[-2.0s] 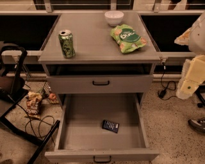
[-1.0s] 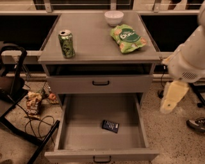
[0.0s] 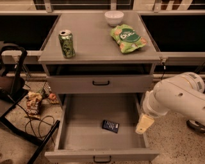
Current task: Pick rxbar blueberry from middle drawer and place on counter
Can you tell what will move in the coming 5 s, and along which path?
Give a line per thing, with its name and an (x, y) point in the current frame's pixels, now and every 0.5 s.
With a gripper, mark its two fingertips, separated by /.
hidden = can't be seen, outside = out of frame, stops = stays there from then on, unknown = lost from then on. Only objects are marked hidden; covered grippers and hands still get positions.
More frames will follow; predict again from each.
robot gripper: (138, 132)/(147, 93) (130, 133)/(139, 96) (121, 133)/(129, 100) (112, 133)/(118, 104) (109, 134)/(114, 107) (109, 135)/(114, 109) (109, 137)/(114, 111) (109, 138)/(114, 114) (108, 136)/(112, 118) (108, 132)/(110, 125) (109, 134)/(110, 127)

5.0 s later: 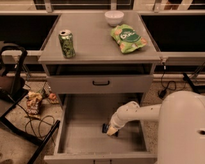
dark blue snack bar: (110, 130) (118, 113) (125, 96) (134, 80) (138, 67) (134, 53) (118, 38) (116, 35) (111, 33) (106, 26) (101, 18)
robot gripper: (109, 134)/(110, 127) (116, 117)/(117, 109) (123, 101)/(123, 91) (131, 85)/(131, 74) (136, 72)/(135, 60) (131, 59)/(131, 46) (115, 43)/(116, 31) (113, 40)/(114, 29) (107, 37)/(109, 27) (103, 30)/(105, 21) (98, 22)/(100, 13)

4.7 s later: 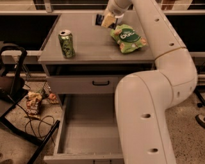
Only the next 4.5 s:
dark blue snack bar: (106, 21) (99, 16) (93, 17) (87, 21) (81, 24) (81, 24) (83, 29) (85, 35) stops
robot gripper: (103, 26)/(105, 17) (95, 20)/(98, 11) (90, 22)/(92, 13) (84, 25)/(87, 17) (78, 27)/(81, 19) (78, 28)/(80, 20) (77, 28)/(81, 16) (77, 30)/(84, 9) (79, 28)/(88, 3) (83, 20)/(91, 1)

